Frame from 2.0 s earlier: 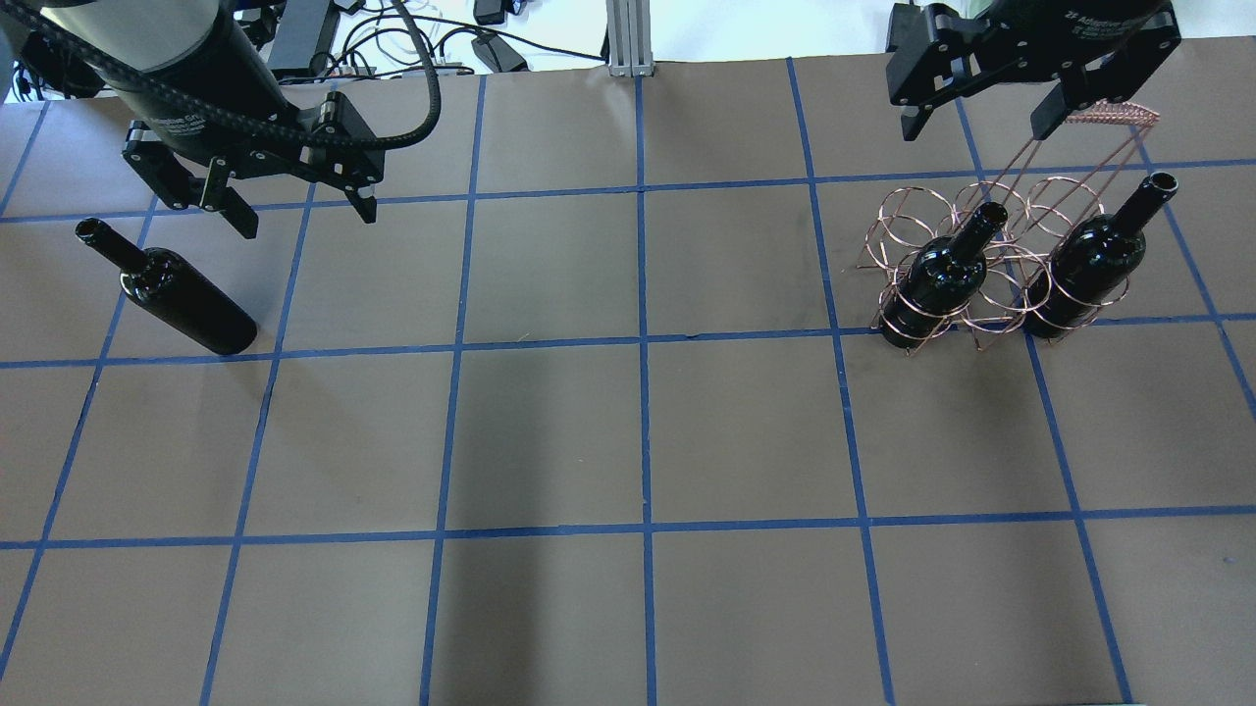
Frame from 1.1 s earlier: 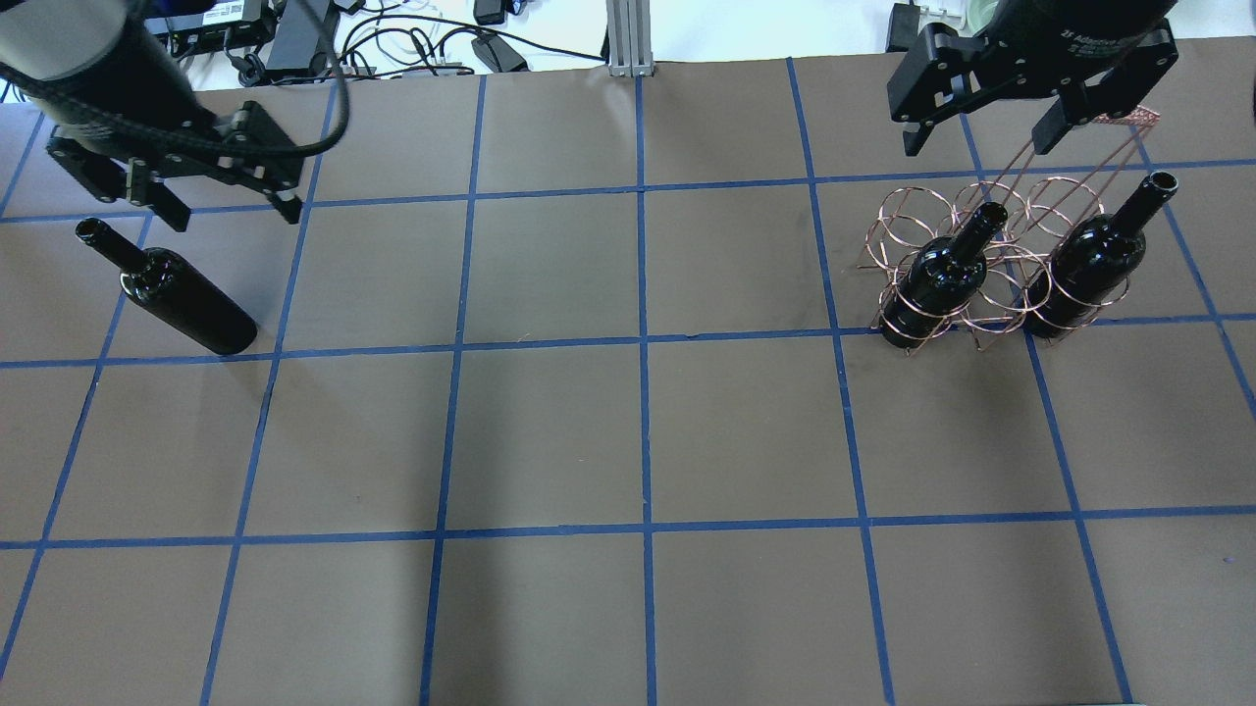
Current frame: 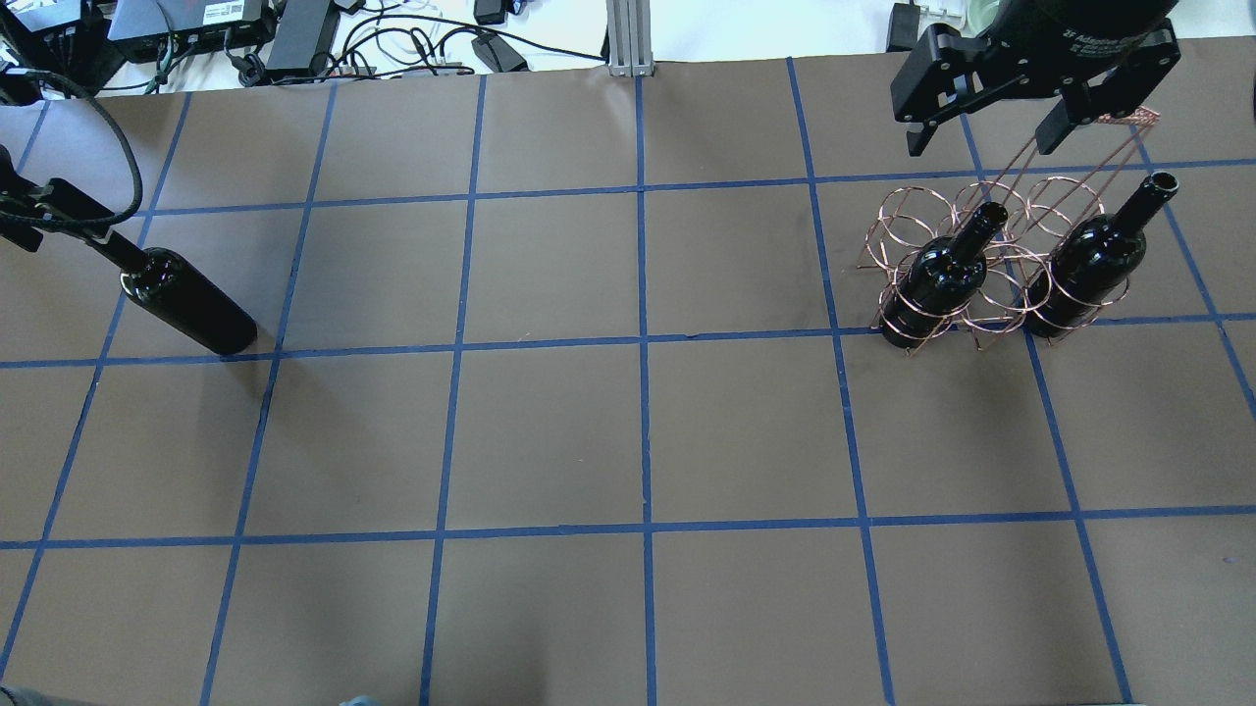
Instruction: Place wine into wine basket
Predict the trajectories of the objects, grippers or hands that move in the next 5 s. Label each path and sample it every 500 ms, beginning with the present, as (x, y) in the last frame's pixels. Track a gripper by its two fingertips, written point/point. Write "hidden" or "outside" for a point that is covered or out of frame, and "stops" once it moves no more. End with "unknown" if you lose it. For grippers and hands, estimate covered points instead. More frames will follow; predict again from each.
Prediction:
dark wine bottle: (180, 296) (180, 296) (180, 296) (179, 296) (175, 295) (171, 294) (188, 284) (293, 317) (428, 381) (561, 447) (575, 450)
robot's left gripper: (37, 243)/(114, 248) (63, 241)/(135, 245) (75, 245)/(148, 244) (73, 250)/(145, 247) (87, 256)/(136, 254) (100, 254)/(128, 252) (113, 242)/(141, 241) (216, 260)/(246, 257) (403, 350)/(435, 348) (523, 411)/(556, 409) (548, 423)/(580, 419)
robot's right gripper: (916, 145)/(1037, 143) (923, 145)/(1046, 142) (945, 147)/(1072, 140) (946, 147)/(1072, 140) (946, 147)/(1073, 140) (947, 148)/(1073, 140) (942, 148)/(1067, 141) (919, 157)/(1040, 149) (924, 158)/(1047, 148) (923, 169)/(1044, 158) (922, 173)/(1042, 164)

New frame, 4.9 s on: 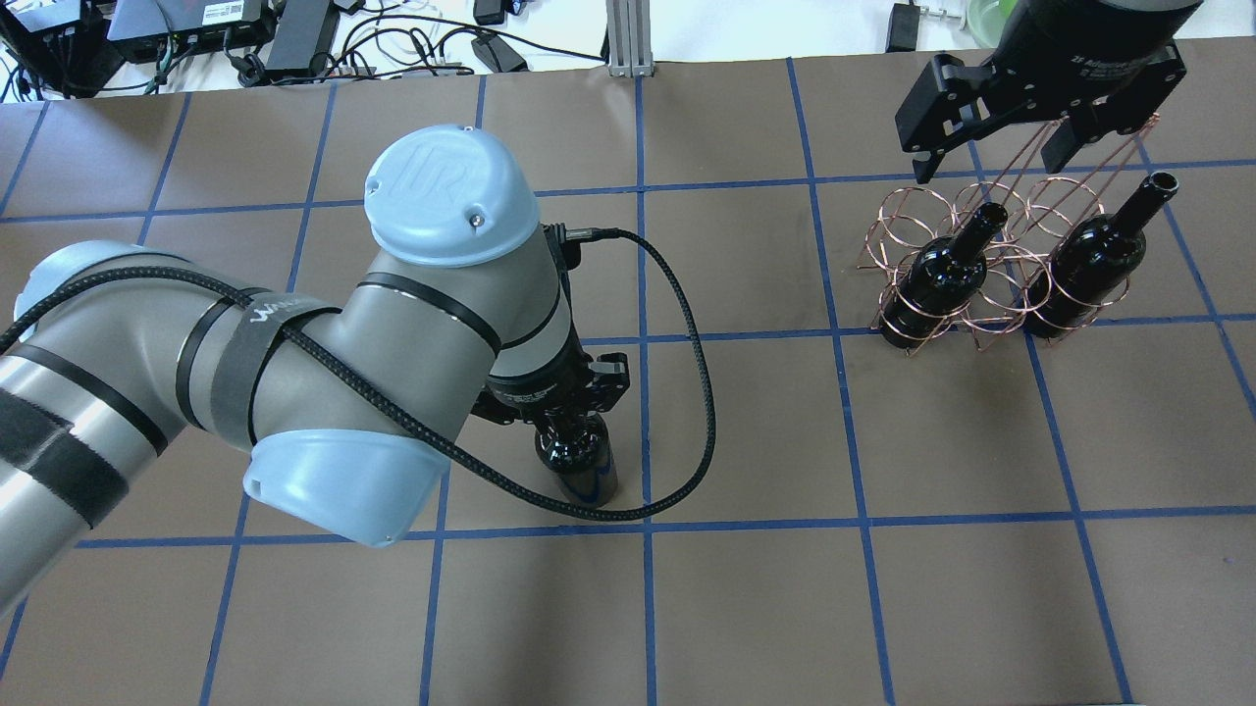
robot's left gripper: (546, 423)/(579, 419) (551, 426)/(583, 422) (549, 430)/(581, 425) (532, 431)/(593, 422) (479, 345)/(565, 331) (258, 248)/(363, 245) (143, 233)/(249, 233) (119, 233)/(227, 232) (91, 237)/(203, 237) (108, 242)/(216, 237) (106, 249)/(214, 241)
robot's right gripper: (923, 172)/(1043, 163) (920, 176)/(1039, 166) (923, 178)/(1043, 167) (924, 183)/(1044, 172) (921, 184)/(1041, 174) (854, 194)/(973, 190) (712, 236)/(826, 237) (602, 306)/(712, 311) (541, 375)/(646, 379) (534, 397)/(633, 402) (522, 416)/(617, 418)

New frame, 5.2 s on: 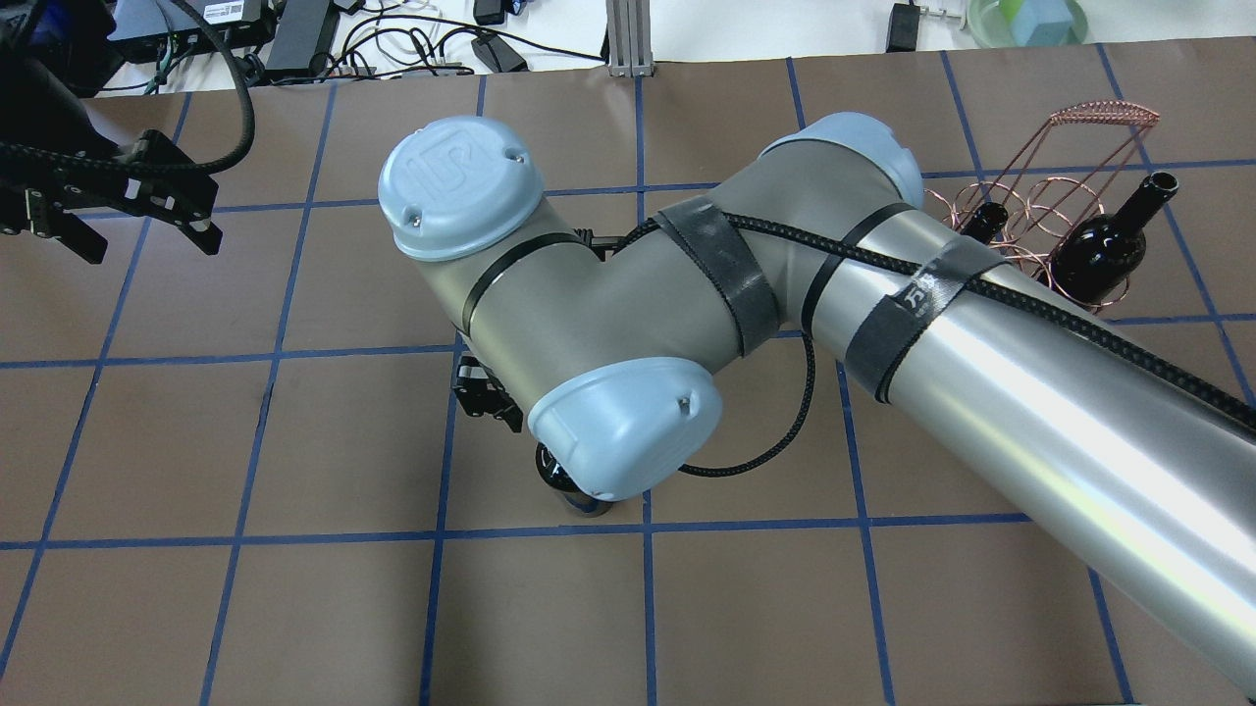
dark wine bottle: (575, 463) (575, 463) (575, 463) (575, 463) (564, 463) (586, 427) (699, 361) (857, 296) (989, 303) (1093, 319) (1147, 279)
robot's left gripper: (106, 254)/(213, 245) (111, 260)/(218, 252) (112, 260)/(218, 252) (108, 258)/(214, 249) (108, 258)/(214, 249) (110, 256)/(215, 249) (117, 253)/(221, 247) (142, 254)/(247, 244) (227, 227)/(334, 214) (251, 226)/(358, 223) (253, 221)/(357, 225)
robot's right gripper: (526, 421)/(617, 424) (524, 429)/(611, 432) (522, 435)/(594, 438) (528, 438)/(590, 441) (541, 439)/(573, 440) (557, 404)/(591, 405) (686, 326)/(724, 324) (861, 255)/(902, 246) (1014, 250)/(1059, 237) (1142, 275)/(1186, 258) (1206, 215)/(1245, 199)

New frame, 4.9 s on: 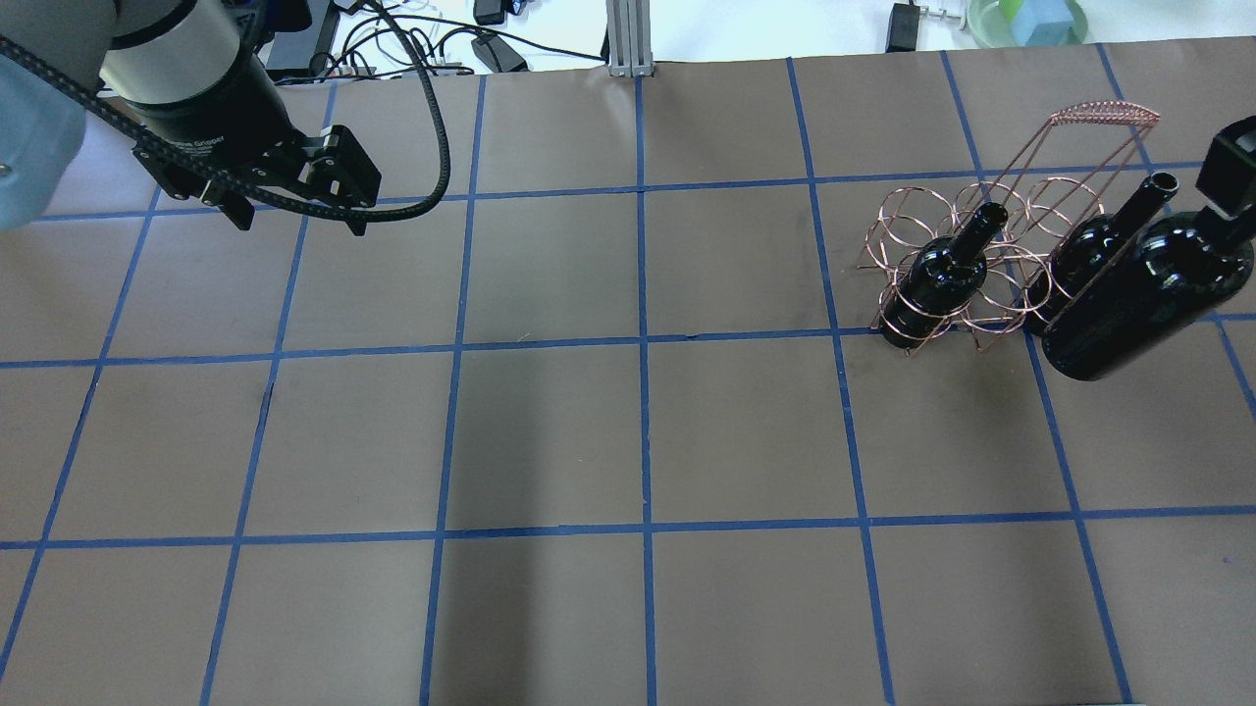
dark wine bottle: (1154, 290) (1126, 241) (1104, 221) (1086, 218) (1072, 218) (1063, 223) (1054, 228) (1046, 234) (1041, 242) (1035, 251) (1030, 256)
robot's right gripper: (1209, 232)/(1250, 215) (1182, 177)/(1218, 160) (1156, 155)/(1187, 138) (1134, 155)/(1163, 138) (1115, 165)/(1141, 149) (1102, 163)/(1128, 147) (1093, 171)/(1118, 156) (1083, 180)/(1107, 165) (1074, 188)/(1098, 174) (1073, 197)/(1096, 183) (1068, 204)/(1091, 191)

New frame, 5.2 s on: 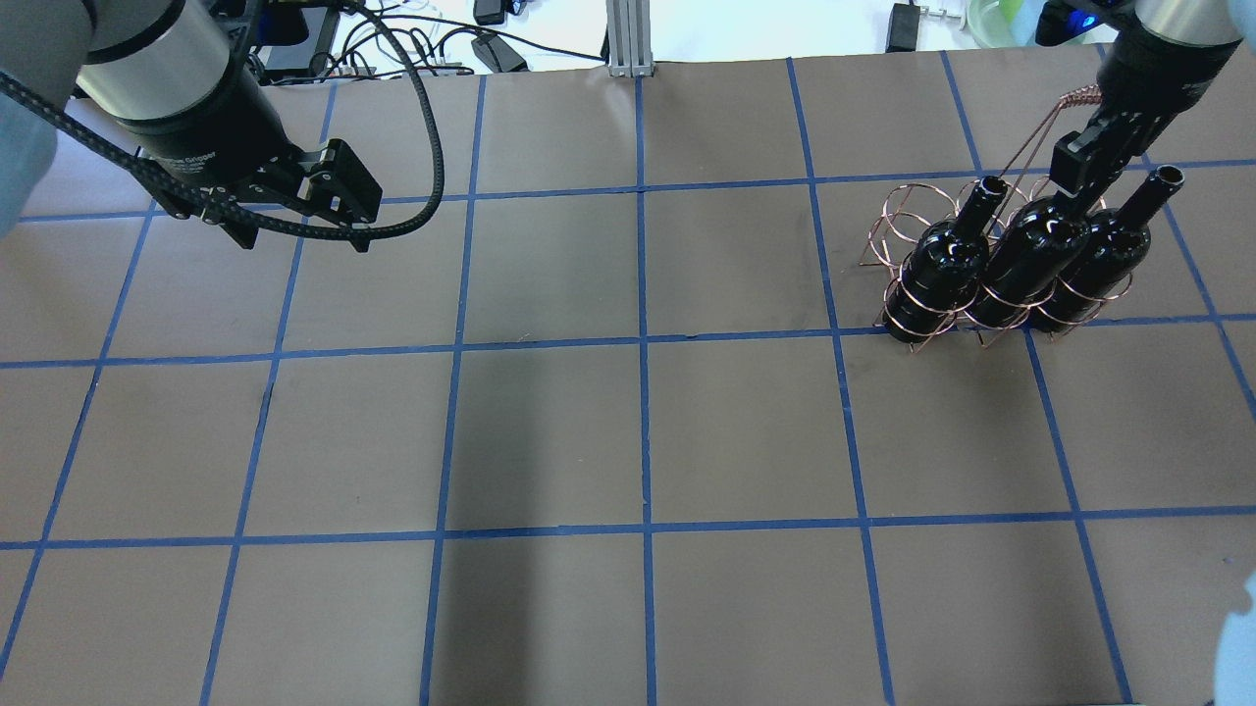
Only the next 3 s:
robot's right gripper: (1067, 205)/(1090, 192) (1062, 208)/(1103, 185) (1085, 203)/(1168, 166) (1063, 184)/(1179, 174) (935, 178)/(1061, 192) (882, 208)/(1005, 222) (891, 214)/(1014, 219)

